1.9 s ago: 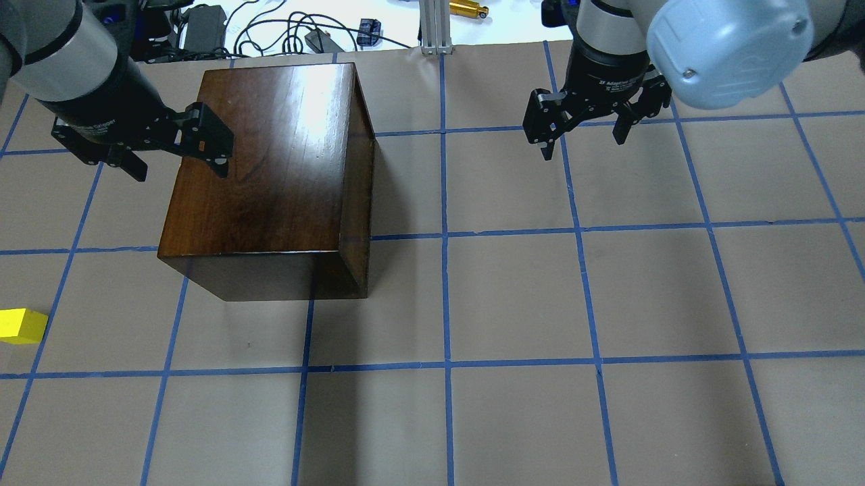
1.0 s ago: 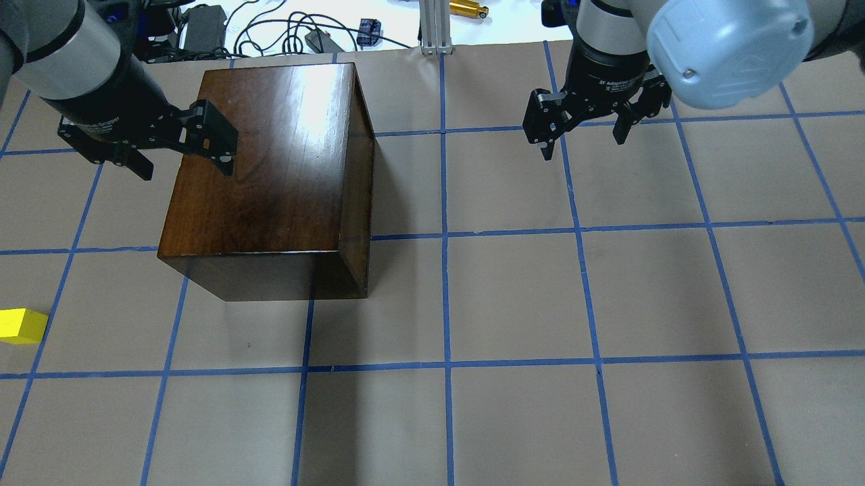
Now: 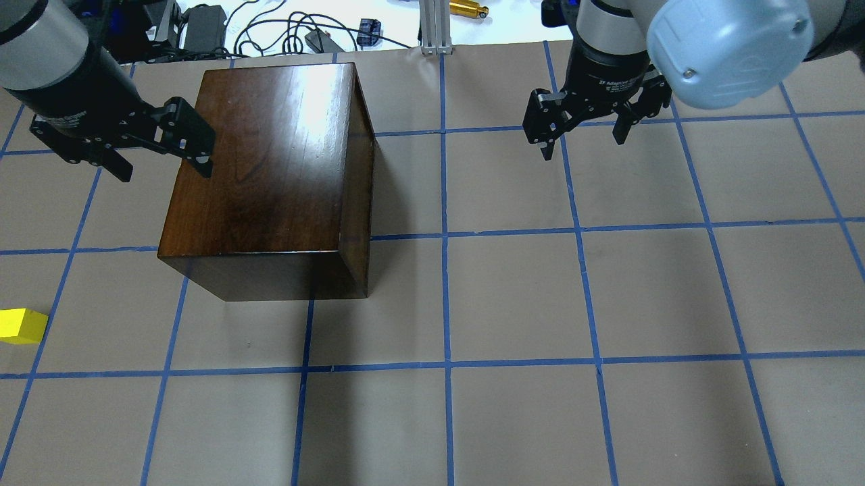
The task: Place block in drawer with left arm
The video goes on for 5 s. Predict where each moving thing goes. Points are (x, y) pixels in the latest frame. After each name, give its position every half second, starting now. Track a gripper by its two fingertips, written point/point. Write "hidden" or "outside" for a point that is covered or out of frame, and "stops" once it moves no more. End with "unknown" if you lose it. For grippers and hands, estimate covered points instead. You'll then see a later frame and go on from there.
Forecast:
left gripper: (127, 180)/(207, 175) (53, 201)/(108, 196) (0, 216)/(37, 211) outside (0, 213)/(15, 193) (18, 194)/(54, 179) (88, 173)/(122, 164) (136, 167)/(165, 153) (159, 175)/(181, 158) (171, 182)/(187, 161) (164, 190)/(180, 166)

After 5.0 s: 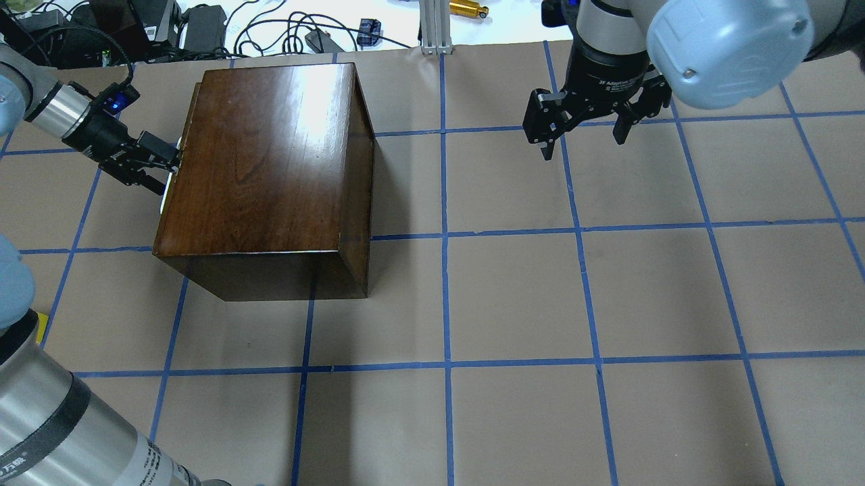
wooden drawer with metal handle: (219, 178) (207, 178) (196, 179) (184, 180) (176, 180) (167, 182) (160, 182) stops
left gripper: (164, 190)/(180, 166) (146, 191)/(164, 170) (130, 197)/(148, 177) (114, 204)/(132, 184) (103, 209)/(121, 191) (91, 215)/(109, 197) (81, 216)/(100, 200) (70, 209)/(99, 196) (48, 203)/(85, 189) (19, 196)/(66, 182) (73, 173)/(133, 159)

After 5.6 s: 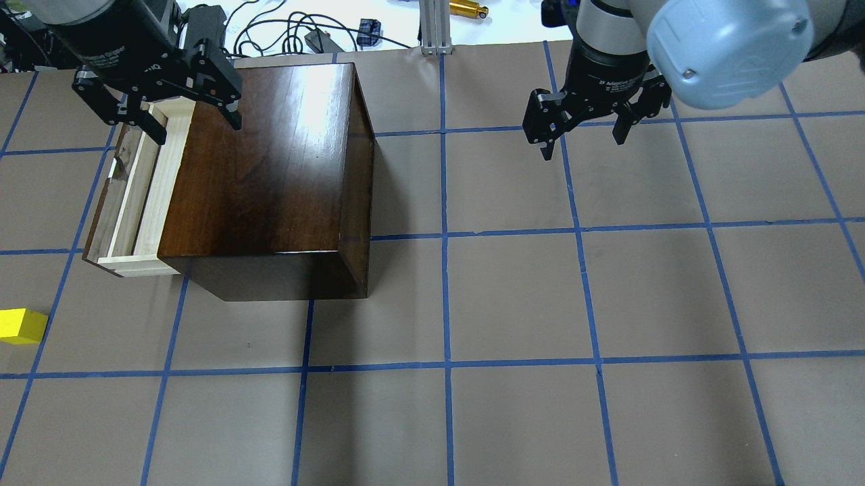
left gripper: (162, 140)/(238, 127) (191, 134)/(266, 128) (177, 130)/(250, 128) (163, 126)/(235, 128) (82, 173)/(129, 165) (0, 223)/(20, 203) outside outside outside outside outside

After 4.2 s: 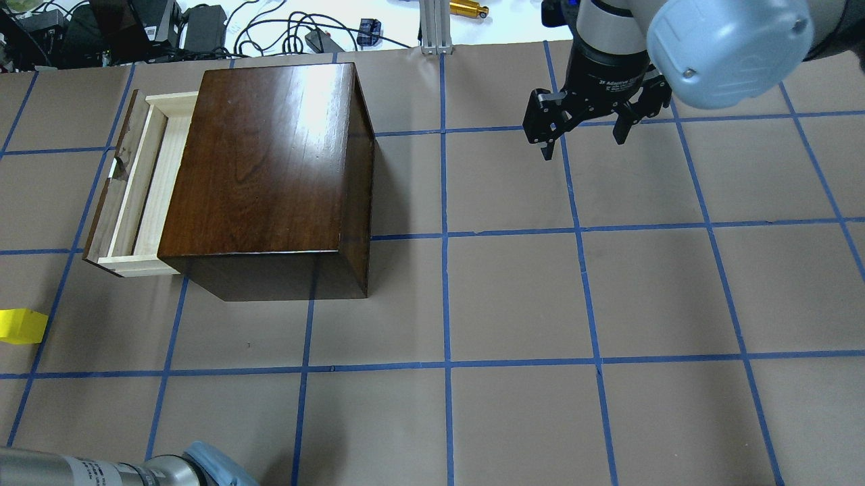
yellow block: (22, 325) (22, 325) (22, 325) (22, 325) (22, 325) (22, 325) (21, 325) (16, 322) (1, 311) hidden (116, 142)
left gripper: outside outside (8, 352)/(24, 301) (14, 352)/(30, 301) (18, 348)/(30, 307) (19, 345)/(28, 309) (18, 344)/(26, 309) (13, 340)/(19, 305) (0, 328)/(0, 293) outside (114, 162)/(118, 122)

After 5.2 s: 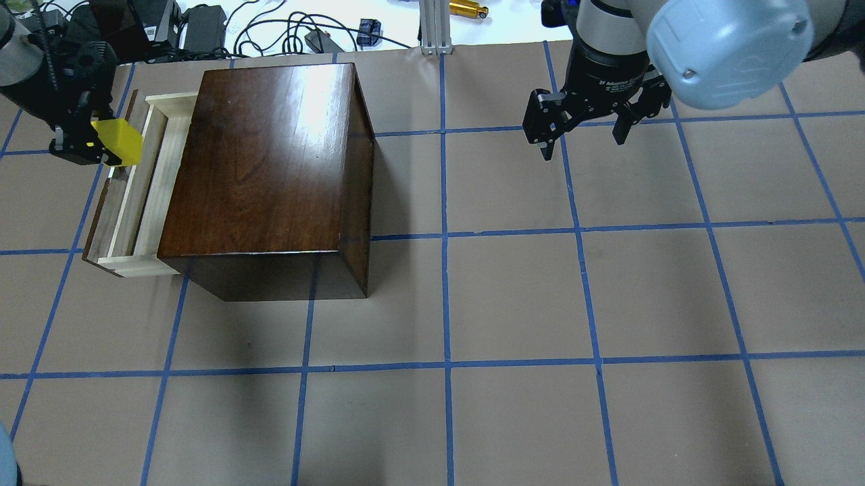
yellow block: (116, 142) (154, 159) (161, 167) stops
left gripper: (114, 162)/(118, 122) (151, 178)/(155, 139) (162, 186)/(165, 147) (159, 187)/(165, 143) (139, 179)/(148, 129) (120, 187)/(118, 133) (157, 190)/(132, 144) (238, 184)/(183, 154) (287, 176)/(214, 167) (296, 170)/(217, 169) (294, 169)/(215, 169)

